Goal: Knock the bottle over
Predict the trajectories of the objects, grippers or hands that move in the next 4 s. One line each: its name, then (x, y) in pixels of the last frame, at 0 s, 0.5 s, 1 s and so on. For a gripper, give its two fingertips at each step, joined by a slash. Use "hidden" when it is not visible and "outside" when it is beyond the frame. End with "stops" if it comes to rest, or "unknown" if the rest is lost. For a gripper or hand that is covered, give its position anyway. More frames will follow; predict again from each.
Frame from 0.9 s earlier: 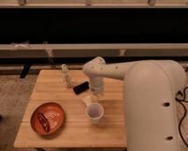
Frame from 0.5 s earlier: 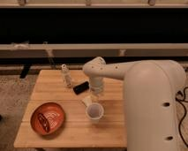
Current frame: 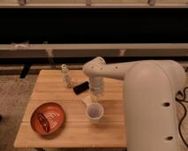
small white bottle: (67, 76) (67, 76) (67, 76) (67, 76) (67, 76) (67, 76) (67, 76) (62, 76) (53, 83)
robot's right gripper: (93, 106)/(101, 95) (93, 106)/(101, 95) (93, 106)/(101, 95) (93, 106)/(101, 95) (91, 100)/(97, 90) (83, 93)/(89, 82) (74, 89)/(78, 78) (66, 87)/(70, 76) (57, 88)/(59, 76)

